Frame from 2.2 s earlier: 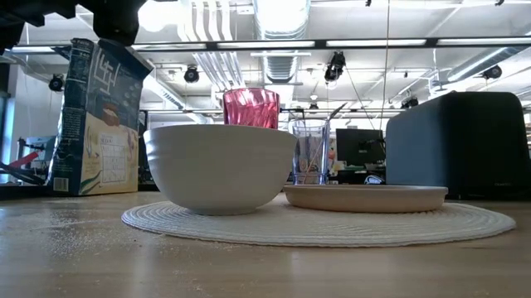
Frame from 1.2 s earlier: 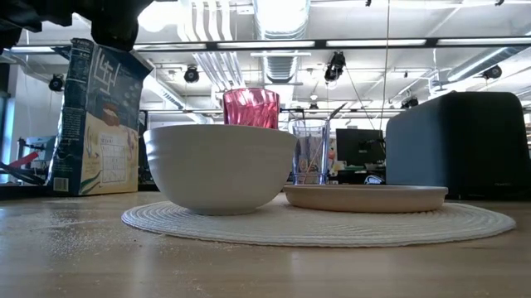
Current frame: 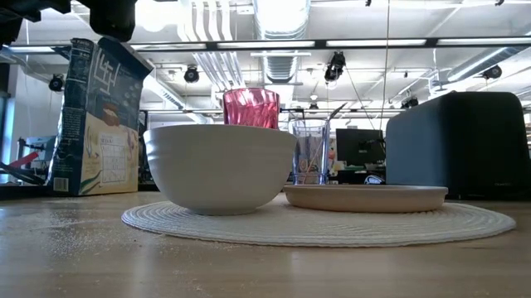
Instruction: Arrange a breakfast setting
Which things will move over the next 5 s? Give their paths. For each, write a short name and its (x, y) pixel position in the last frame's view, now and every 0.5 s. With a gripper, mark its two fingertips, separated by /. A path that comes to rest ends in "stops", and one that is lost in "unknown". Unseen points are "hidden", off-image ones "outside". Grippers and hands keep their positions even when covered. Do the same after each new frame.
red apple: hidden hidden (409, 105) (376, 124) (331, 119) (323, 136) (314, 152) (310, 159) (309, 171) (309, 178) (309, 178)
robot's right gripper: outside (505, 9)/(496, 53) (388, 120)/(393, 131) (367, 134)/(372, 141) (315, 130)/(327, 129) (289, 158)/(306, 154) (290, 167)/(307, 161) (290, 164)/(306, 158) (288, 169)/(306, 163) (313, 126)/(329, 127) (388, 103)/(414, 103)

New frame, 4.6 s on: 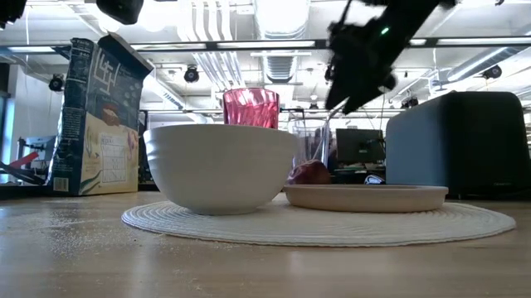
robot's right gripper: (324, 112)/(340, 116) (391, 101)/(416, 102) (401, 77)/(425, 72) (427, 89)/(452, 80) (438, 95)/(459, 87) (449, 103)/(466, 96) (446, 101)/(463, 94) (444, 101)/(461, 94) (444, 100)/(457, 95) (442, 103)/(455, 99) (441, 106)/(449, 103)

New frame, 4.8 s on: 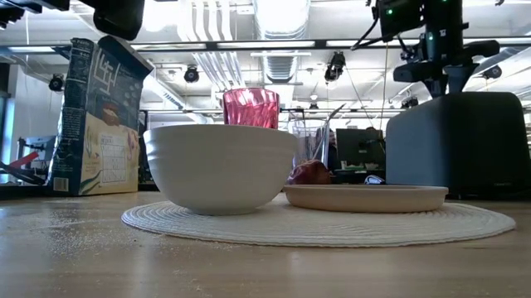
slice of toast: hidden hidden hidden hidden hidden hidden hidden hidden (440, 76) (409, 64) (373, 79)
robot's right gripper: (441, 106)/(453, 102) (441, 105)/(448, 102) (439, 105)/(448, 102) (435, 100)/(443, 97) (445, 100)/(451, 98) (449, 103)/(453, 101) (451, 102)/(452, 102) (446, 90)/(447, 89) (434, 63)/(435, 63) (406, 52)/(407, 52) (368, 59)/(368, 60)

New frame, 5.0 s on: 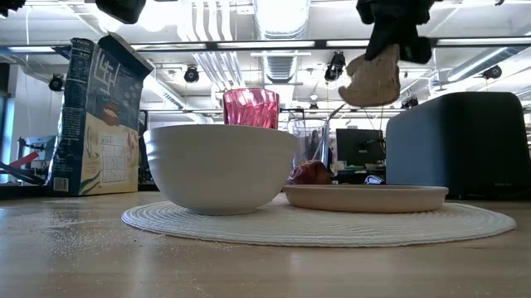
slice of toast: (373, 79) (363, 111) (365, 148) (377, 166) hidden hidden hidden hidden hidden hidden hidden
robot's right gripper: (368, 59)/(368, 60) (357, 82)/(358, 84) (362, 118)/(362, 120) (370, 143)/(370, 146) (369, 97)/(366, 110) (346, 99)/(350, 105) (337, 107)/(346, 115) (332, 103)/(343, 114) (332, 103)/(338, 109) (334, 104)/(335, 105) (319, 80)/(320, 82)

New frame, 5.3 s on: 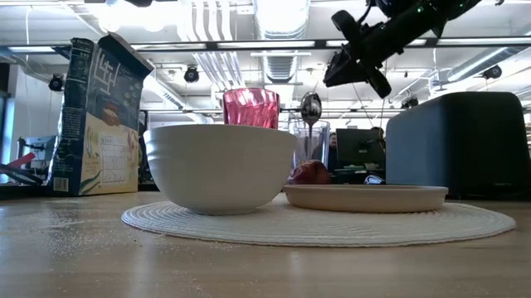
metal spoon: (310, 137) (310, 137) (309, 137) (307, 137) (304, 137) (304, 137) (306, 137) (309, 136) (308, 108) (300, 75) (289, 50)
robot's right gripper: (324, 84)/(326, 86) (323, 71)/(326, 77) (321, 93)/(324, 98) (311, 108)/(313, 112) (307, 111)/(309, 114) (305, 98)/(307, 103) (301, 101)/(303, 106) (302, 106)/(302, 106) (301, 84)/(301, 84) (296, 38)/(296, 38) (290, 7)/(290, 7)

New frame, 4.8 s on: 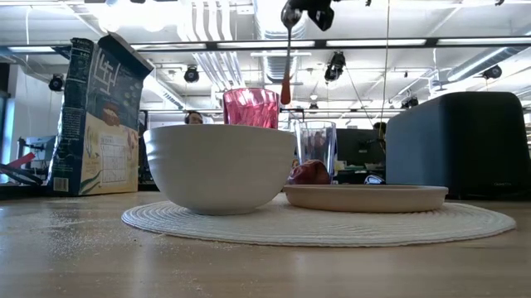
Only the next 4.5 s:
metal spoon: (289, 50) (290, 50) (291, 45) (287, 24) (294, 12) (314, 1) hidden hidden hidden hidden
robot's right gripper: (290, 11)/(290, 11) (291, 8)/(291, 8) (293, 5)/(293, 5) outside outside outside outside outside outside outside

